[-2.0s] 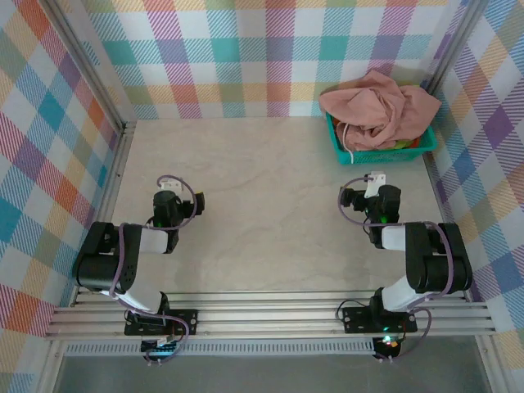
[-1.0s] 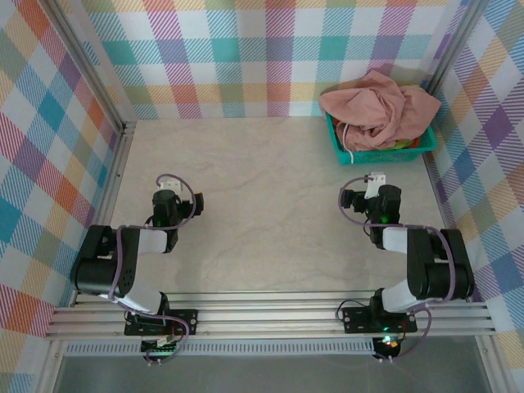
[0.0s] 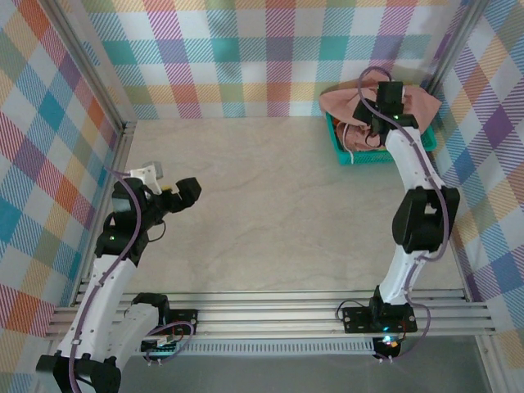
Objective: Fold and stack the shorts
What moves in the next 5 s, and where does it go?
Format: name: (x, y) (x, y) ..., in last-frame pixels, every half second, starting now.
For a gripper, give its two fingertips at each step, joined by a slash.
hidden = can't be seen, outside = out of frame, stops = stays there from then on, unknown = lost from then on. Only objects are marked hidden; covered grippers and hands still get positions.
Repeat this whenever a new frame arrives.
pink drawstring shorts: (378, 111) (378, 111) (378, 111) (374, 109) (355, 122) (329, 151) (329, 151) (329, 151) (327, 151) (316, 152) (303, 157)
robot's left gripper: (172, 188)/(196, 181) (175, 191)/(198, 183) (176, 193)/(198, 184) (176, 193)/(198, 184) (174, 190)/(196, 181) (196, 185)/(217, 177) (283, 198)/(303, 202) (289, 202)/(305, 212) (292, 209)/(293, 209) (276, 161)/(277, 161) (223, 140)/(223, 140)
robot's right gripper: (364, 109)/(386, 119) (366, 120)/(374, 123) (365, 121)/(366, 121) (352, 82)/(353, 82) (253, 131)/(263, 127) (283, 161)/(303, 157) (334, 170)/(355, 178) (344, 179)/(365, 189) (343, 184)/(364, 194) (340, 183)/(361, 191) (307, 186)/(327, 184)

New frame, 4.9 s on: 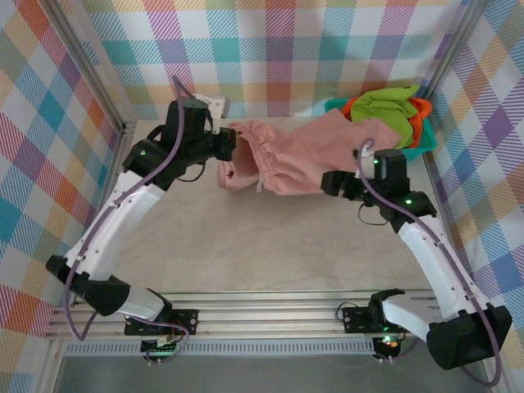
pink drawstring shorts: (307, 153) (288, 172) (275, 183) (271, 183) (268, 184) (186, 186) (189, 172) (236, 196) (264, 215) stops
robot's left gripper: (233, 135)/(233, 135) (203, 184)/(204, 184) (204, 183)/(204, 183) (203, 186)/(203, 185) (192, 173)/(192, 173) (116, 93)/(116, 93) (193, 61)/(194, 61) (280, 127)/(295, 128) (196, 130)/(222, 124) (204, 168)/(224, 162) (208, 178)/(221, 175)
robot's right gripper: (322, 180)/(342, 182) (260, 224)/(277, 215) (236, 242)/(251, 231) (241, 242)/(251, 235) (241, 231)/(242, 231) (150, 186)/(151, 186) (219, 176)/(220, 176) (309, 225)/(312, 226) (312, 210)/(335, 215) (304, 204)/(326, 207) (304, 208)/(326, 211)

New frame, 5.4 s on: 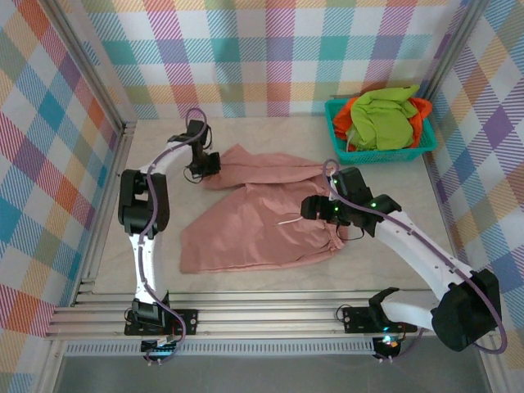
pink drawstring shorts: (264, 215) (250, 212) (236, 209) (233, 209) (237, 207) (253, 199) stops
robot's left gripper: (215, 172)/(215, 172) (196, 95)/(197, 95) (174, 126)/(199, 117) (176, 179)/(199, 165) (181, 188)/(202, 174) (173, 164)/(190, 151) (183, 168)/(194, 161) (191, 169)/(191, 169) (162, 178)/(174, 169) (173, 197)/(189, 185) (199, 221)/(213, 216)
robot's right gripper: (304, 210)/(326, 213) (305, 211)/(327, 214) (297, 208)/(319, 211) (252, 153)/(273, 155) (247, 149)/(266, 153) (276, 147)/(295, 154) (276, 147)/(295, 154) (276, 147)/(295, 155) (284, 147)/(303, 155) (277, 126)/(298, 135) (288, 162)/(312, 167)

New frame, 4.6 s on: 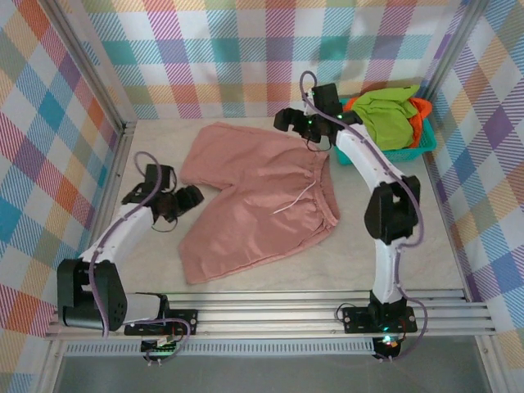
robot's left gripper: (182, 209)/(199, 198) (201, 223)/(214, 219) (195, 217)/(211, 214) (198, 214)/(214, 214) (207, 217)/(209, 217) (213, 193)/(213, 193) (242, 234)/(259, 246) (212, 203)/(238, 201) (216, 242)/(233, 235) (225, 234)/(227, 233) (165, 203)/(179, 198)
robot's right gripper: (277, 124)/(299, 132) (291, 173)/(314, 178) (294, 185)/(318, 189) (297, 189)/(321, 193) (299, 196)/(323, 200) (300, 197)/(325, 202) (314, 204)/(338, 211) (308, 205)/(331, 212) stops

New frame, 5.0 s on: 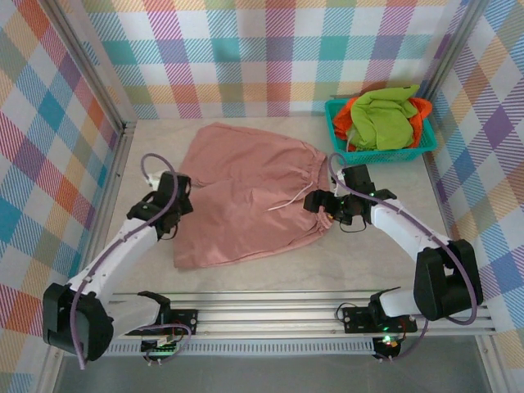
pink drawstring shorts: (247, 196) (246, 200) (246, 201) (245, 204) (249, 207) (248, 209) (240, 207) stops
robot's left gripper: (166, 203)/(179, 198) (176, 196)/(201, 182) (196, 228)/(218, 214) (183, 229)/(205, 213) (202, 191)/(222, 177) (216, 222)/(236, 207) (199, 221)/(219, 207) (190, 220)/(211, 205) (169, 226)/(190, 207) (167, 206)/(186, 187) (173, 180)/(184, 169)
robot's right gripper: (306, 206)/(328, 214) (300, 207)/(322, 215) (290, 207)/(313, 214) (298, 231)/(321, 240) (291, 171)/(314, 178) (283, 159)/(306, 166) (285, 165)/(308, 170) (281, 158)/(304, 163) (278, 153)/(302, 156) (278, 172)/(302, 174) (274, 158)/(298, 161)

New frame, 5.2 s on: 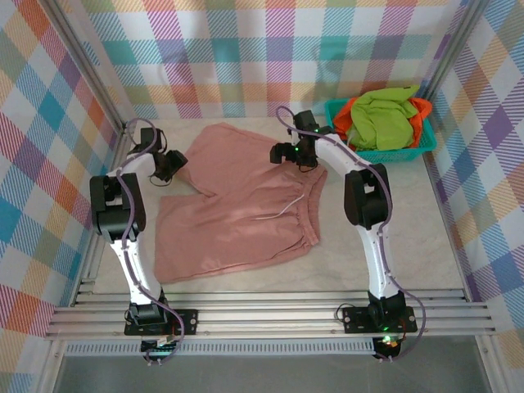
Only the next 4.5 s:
robot's left gripper: (173, 173)/(183, 164) (173, 186)/(173, 186) (148, 184)/(165, 164) (148, 248)/(163, 221) (156, 276)/(170, 253) (156, 288)/(168, 269) (163, 279)/(169, 272) (164, 270)/(165, 269) (165, 265)/(165, 265) (166, 263)/(166, 263)
robot's right gripper: (274, 161)/(297, 163) (274, 159)/(297, 161) (273, 157)/(296, 160) (291, 159)/(315, 163) (307, 199)/(330, 206) (307, 204)/(331, 211) (309, 209)/(332, 216) (313, 229)/(329, 241) (304, 242)/(316, 252) (305, 238)/(314, 245)

